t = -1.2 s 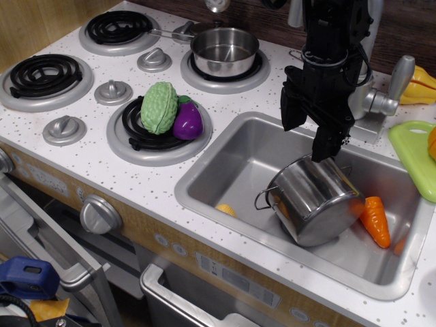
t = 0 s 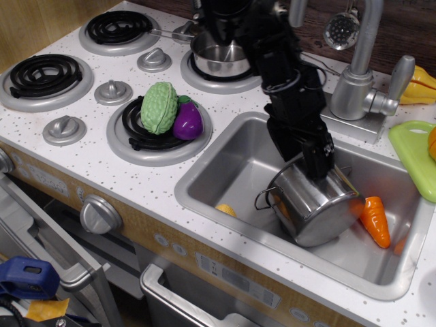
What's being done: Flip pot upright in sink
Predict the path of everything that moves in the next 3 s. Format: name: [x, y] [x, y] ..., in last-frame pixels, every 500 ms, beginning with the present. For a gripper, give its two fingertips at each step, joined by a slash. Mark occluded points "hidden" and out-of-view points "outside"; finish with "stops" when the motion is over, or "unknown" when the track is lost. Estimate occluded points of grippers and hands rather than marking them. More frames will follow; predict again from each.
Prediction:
steel two-handled pot: [315, 200] [315, 200] [325, 210] [333, 219] [322, 211] [310, 204] [298, 196]
black robot gripper: [290, 163]/[318, 177] [298, 169]/[326, 178] [331, 189]/[354, 193] [359, 207]/[376, 209] [350, 206]/[364, 209] [341, 204]/[352, 209] [332, 203]/[340, 209]

